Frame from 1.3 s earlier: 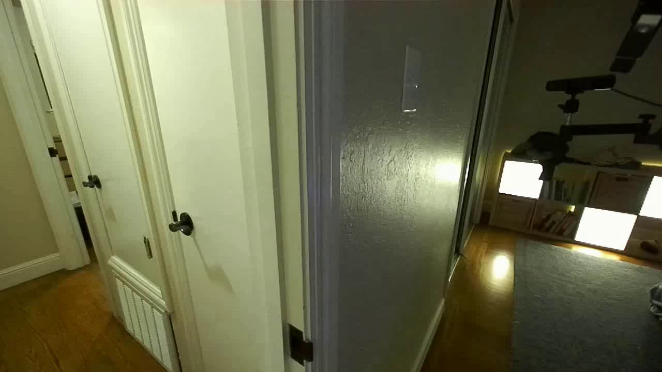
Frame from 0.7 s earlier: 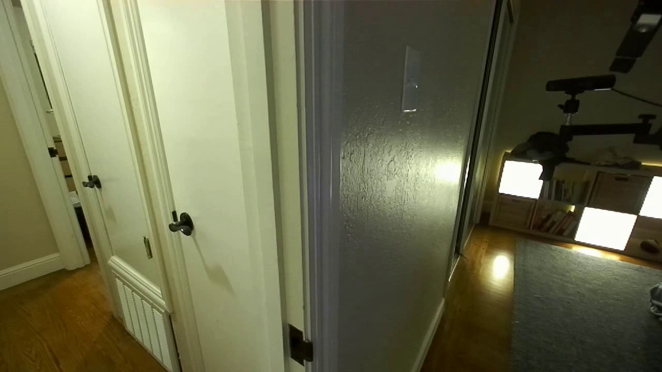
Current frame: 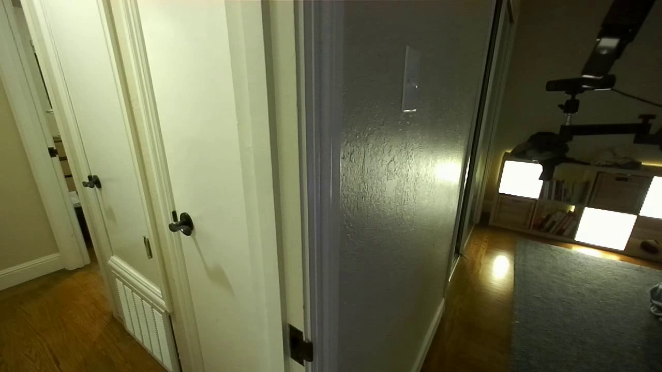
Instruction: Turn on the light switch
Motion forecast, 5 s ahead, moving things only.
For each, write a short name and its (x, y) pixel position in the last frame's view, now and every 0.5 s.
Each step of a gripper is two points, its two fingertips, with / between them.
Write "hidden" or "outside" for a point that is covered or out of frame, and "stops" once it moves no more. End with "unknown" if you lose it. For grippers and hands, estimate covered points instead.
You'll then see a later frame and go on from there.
black robot gripper: (586, 85)/(594, 83) (512, 96)/(531, 98) (481, 104)/(505, 106) (454, 110)/(478, 111) (435, 106)/(455, 106) (427, 96)/(440, 96) (417, 94)/(431, 94) (414, 94)/(423, 95) (415, 93)/(419, 94) (420, 83)/(424, 85) (426, 72)/(430, 75)

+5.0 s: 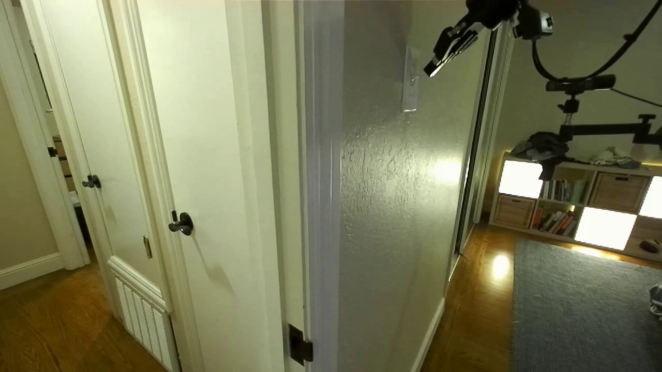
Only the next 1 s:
black robot gripper: (426, 72)/(430, 75) (440, 114)/(445, 117) (481, 133)/(489, 135)

